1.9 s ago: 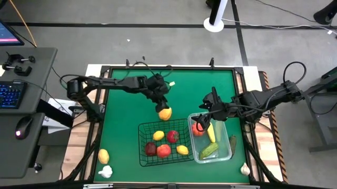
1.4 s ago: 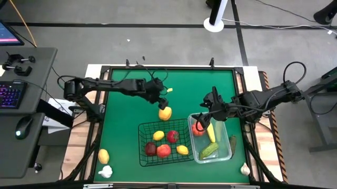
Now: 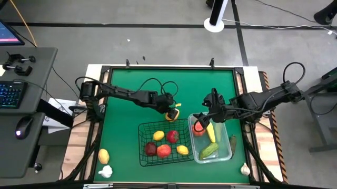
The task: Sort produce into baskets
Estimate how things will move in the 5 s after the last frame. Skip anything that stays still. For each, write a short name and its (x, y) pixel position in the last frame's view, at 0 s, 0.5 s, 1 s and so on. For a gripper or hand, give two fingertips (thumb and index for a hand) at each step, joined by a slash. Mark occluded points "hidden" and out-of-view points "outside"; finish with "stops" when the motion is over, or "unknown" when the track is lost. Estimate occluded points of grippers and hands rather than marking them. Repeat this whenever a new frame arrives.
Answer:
yellow bell pepper: (172, 114) (183, 118) (195, 121) (206, 125) (206, 134) (205, 142) (204, 142) (203, 142) (199, 144) (200, 144) (202, 143)
black wire basket: (165, 142) (165, 142) (165, 142) (165, 142) (165, 142) (165, 142) (165, 142) (164, 142) (160, 142) stops
robot's left gripper: (167, 112)/(172, 116) (168, 107)/(171, 109) (183, 103)/(184, 107) (205, 119)/(205, 125) (194, 110)/(197, 123) (158, 92)/(164, 101) (147, 94)/(152, 102) stops
robot's right gripper: (193, 115)/(202, 105) (192, 115)/(200, 105) (200, 101)/(208, 91) (202, 97)/(211, 87) (207, 99)/(216, 89) (220, 110)/(233, 108) (230, 119)/(242, 118) (229, 139)/(241, 135) (227, 141)/(239, 138) (230, 141)/(243, 140) (229, 141)/(240, 141)

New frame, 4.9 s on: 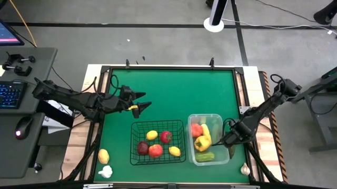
dark green cucumber: (232, 148) (232, 148) (232, 147) (234, 141) (228, 128) (224, 124) (220, 120) (210, 121) (203, 123) (199, 130) (197, 133)
clear plastic bin: (209, 140) (210, 139) (208, 138) (205, 136) (206, 136) (204, 136) stops
robot's left gripper: (146, 94)/(152, 102) (146, 93)/(152, 101) (147, 92)/(152, 101) (147, 93)/(150, 103) (137, 87)/(139, 98) (137, 88)/(139, 98) (137, 86)/(139, 96) (137, 85)/(140, 95) (141, 91)/(141, 98) (148, 106)/(146, 114) (123, 129)/(129, 136)
robot's right gripper: (229, 141)/(241, 141) (229, 142)/(239, 142) (233, 141)/(236, 141) (235, 135)/(238, 134) (231, 124)/(234, 124) (227, 122)/(230, 122) (224, 118)/(228, 118) (206, 112)/(209, 112) (201, 120)/(203, 118) (200, 124)/(206, 119) (199, 121)/(205, 114)

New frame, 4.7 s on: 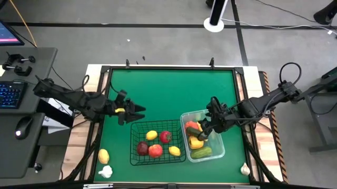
pale yellow potato: (103, 156) (103, 156) hidden hidden hidden hidden (122, 142) (151, 135) (152, 138) (152, 140) (153, 142)
robot's left gripper: (146, 110)/(145, 116) (109, 136)/(119, 144) (103, 145)/(105, 160) (105, 146)/(100, 160) (109, 147)/(101, 159) (106, 153)/(104, 159) (125, 138)/(124, 145) (137, 135)/(137, 149) (111, 159)/(111, 174) (101, 166)/(100, 180) (102, 171)/(101, 175)

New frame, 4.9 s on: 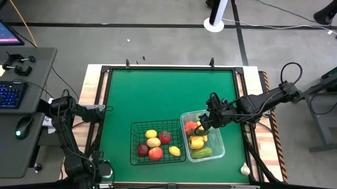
white garlic bulb: (106, 172) (106, 172) (106, 172) (107, 169) (108, 166) (123, 160) (158, 149) (194, 138) (202, 138) (204, 142) (206, 145)
robot's left gripper: (102, 170)/(101, 176) (100, 170)/(99, 177) (100, 169)/(99, 177) (102, 171)/(101, 178) (101, 174)/(101, 175) (111, 150)/(111, 150) (156, 117)/(156, 117) (196, 129)/(196, 132) (178, 110)/(179, 119) (151, 87)/(155, 95) (151, 89)/(155, 96)
robot's right gripper: (199, 117)/(206, 110) (199, 117)/(206, 110) (199, 117)/(206, 110) (199, 117)/(206, 110) (199, 117)/(206, 110) (200, 115)/(208, 109) (204, 107)/(211, 101) (204, 104)/(212, 99) (225, 127)/(233, 120) (241, 156)/(248, 148) (247, 173)/(245, 162)

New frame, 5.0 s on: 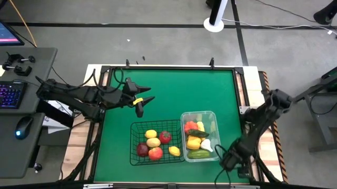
cream garlic bulb: hidden hidden hidden hidden hidden (214, 130) (203, 126) (206, 125) stops
robot's left gripper: (151, 89)/(155, 96) (151, 88)/(155, 96) (151, 88)/(155, 96) (151, 88)/(155, 96) (151, 88)/(155, 96) (149, 94)/(151, 103) (143, 96)/(144, 105) (139, 85)/(139, 90) (132, 95)/(132, 95) stops
robot's right gripper: (247, 173)/(245, 162) (247, 174)/(247, 163) (247, 180)/(247, 168) (247, 176)/(248, 167) (245, 158)/(247, 151) (208, 132)/(211, 127) (203, 128)/(208, 118) (206, 122)/(212, 113) (212, 122)/(219, 114) (214, 126)/(216, 123) (209, 101)/(209, 100)

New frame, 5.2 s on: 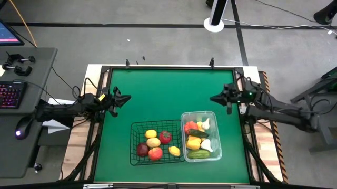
human hand: outside outside outside outside outside (6, 140)/(18, 128) (10, 136)/(22, 123) (11, 135)/(21, 121) stops

